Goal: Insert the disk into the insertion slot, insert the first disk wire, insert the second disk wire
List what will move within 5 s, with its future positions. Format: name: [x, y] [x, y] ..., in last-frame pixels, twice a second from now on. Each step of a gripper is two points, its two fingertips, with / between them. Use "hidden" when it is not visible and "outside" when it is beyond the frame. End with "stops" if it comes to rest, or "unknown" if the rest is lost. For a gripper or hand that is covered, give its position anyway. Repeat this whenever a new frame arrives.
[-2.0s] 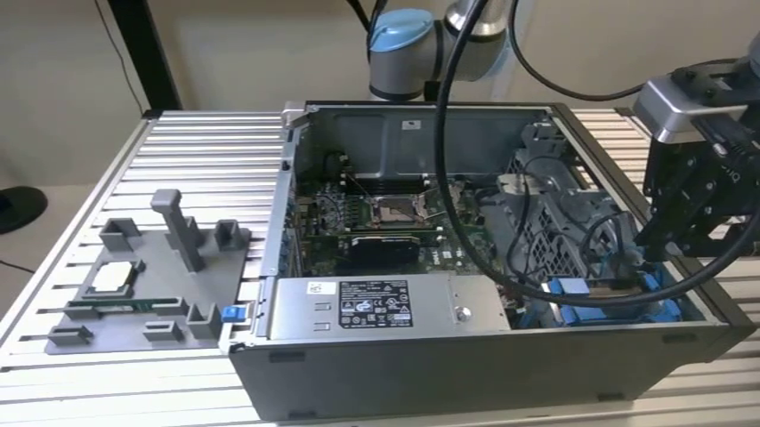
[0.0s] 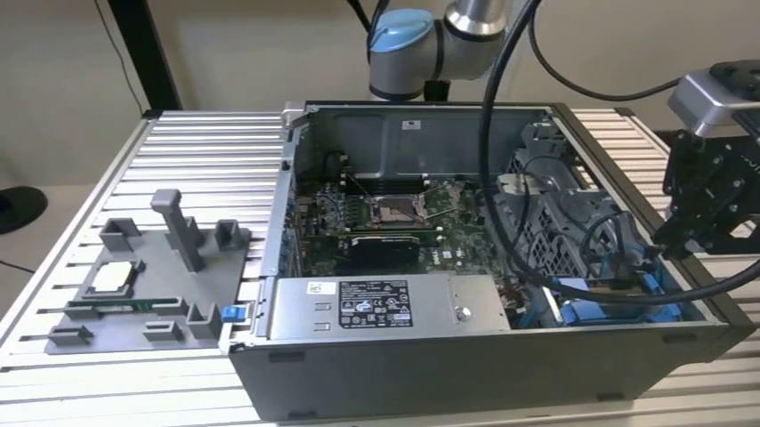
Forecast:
gripper: [666, 247]/[666, 247] [660, 247]/[660, 247] [667, 245]/[667, 245] [674, 243]/[674, 243] [674, 243]/[674, 243] [673, 241]/[673, 241] [673, 237]/[673, 237] [673, 237]/[673, 237] [673, 237]/[673, 237] [673, 237]/[673, 237] [660, 197]/[708, 266]

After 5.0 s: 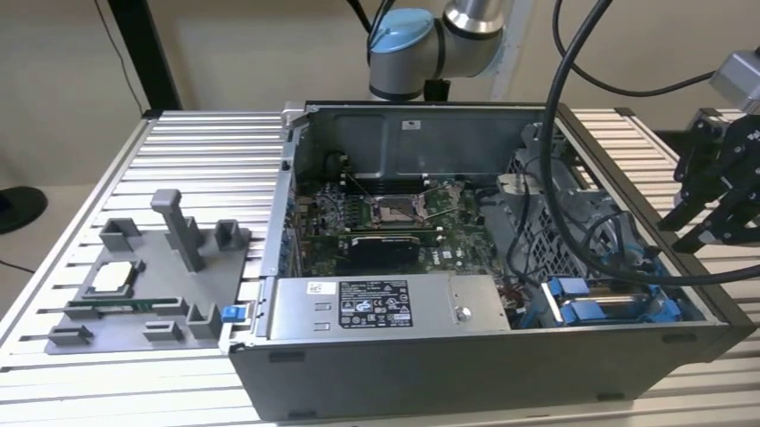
gripper: [660, 197]/[708, 266] [660, 197]/[708, 266] [658, 199]/[705, 268] [655, 201]/[702, 270] [652, 203]/[698, 272] [650, 206]/[696, 276] stops

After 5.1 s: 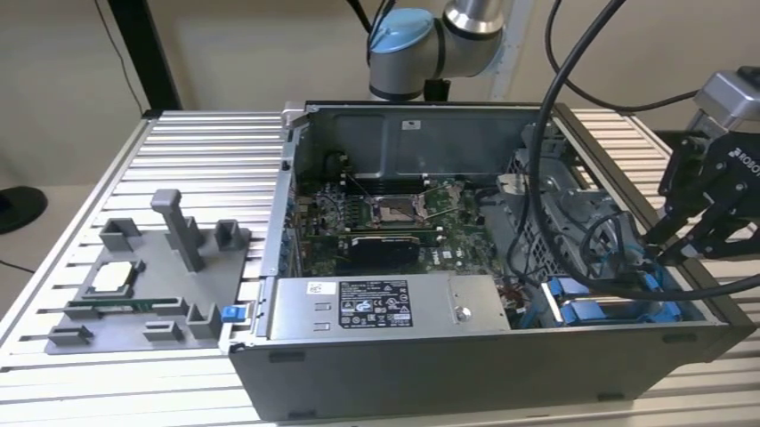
black disk cable with connector: [617, 230] [617, 229] [616, 229] [616, 228] [615, 227] [613, 225] [608, 223] [601, 223] [597, 226] [594, 230] [592, 234]
gripper: [646, 211]/[691, 280] [644, 212]/[690, 280] [644, 212]/[689, 280] [655, 251]/[655, 251] [656, 247]/[656, 247] [654, 242]/[654, 242] [647, 240]/[647, 240] [637, 239]/[637, 239] [625, 240]/[625, 240] [614, 241]/[614, 241] [613, 248]/[613, 248]

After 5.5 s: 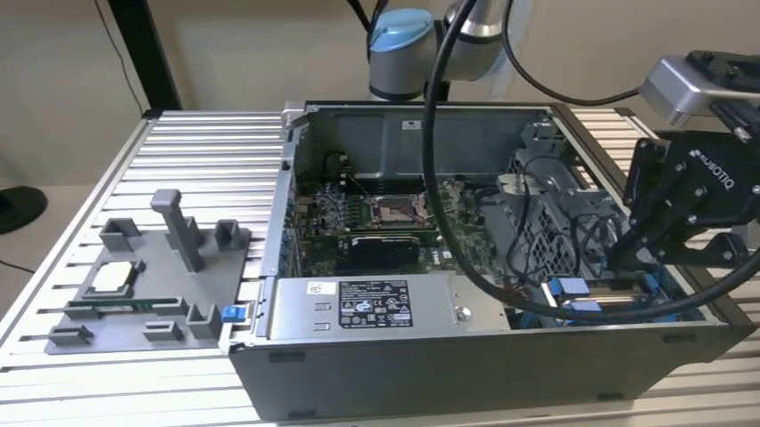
gripper: [621, 261]/[621, 261] [629, 276]/[629, 276] [632, 276]/[632, 276] [627, 272]/[627, 272] [620, 265]/[620, 265] [618, 263]/[618, 263] [618, 263]/[618, 263] [616, 260]/[616, 260] [610, 252]/[610, 252] [606, 245]/[606, 245] [606, 244]/[606, 244]

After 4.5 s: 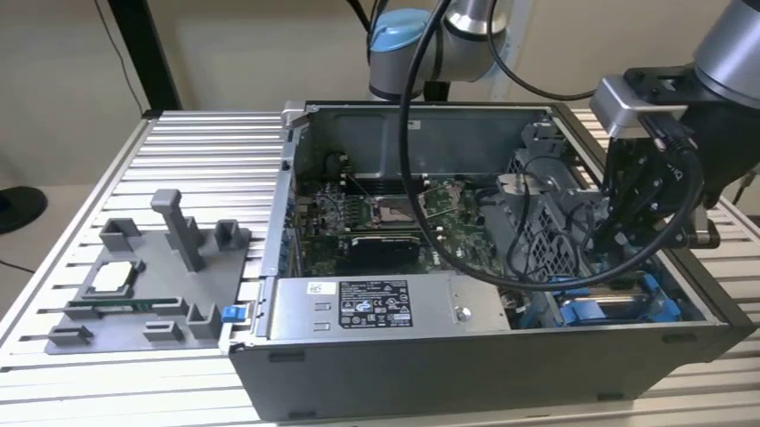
black disk cable with connector: [581, 230] [582, 233] [584, 235] [586, 238] [588, 241] stops
gripper: [606, 245]/[606, 245] [606, 244]/[606, 244] [608, 247]/[608, 247] [613, 254]/[613, 254] [617, 258]/[617, 258] [619, 262]/[619, 262] [617, 264]/[617, 264] stops

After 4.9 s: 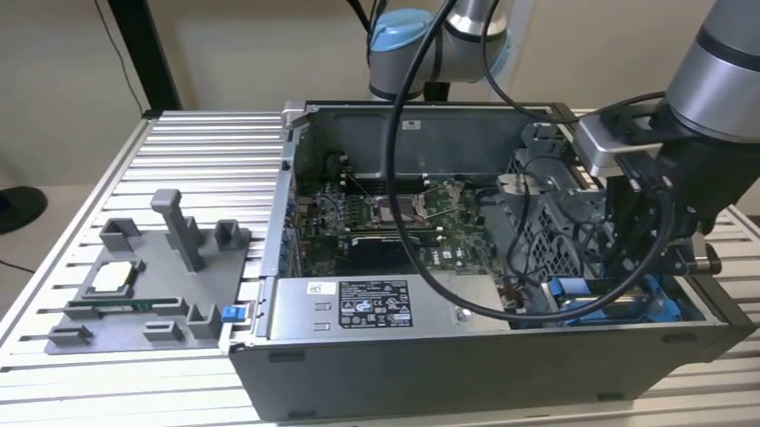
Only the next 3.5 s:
gripper: [616, 268]/[616, 268] [615, 270]/[615, 270] [615, 271]/[615, 271] [614, 272]/[614, 272] [613, 274]/[613, 274] [610, 278]/[610, 278] [597, 245]/[630, 306] [600, 232]/[640, 303]

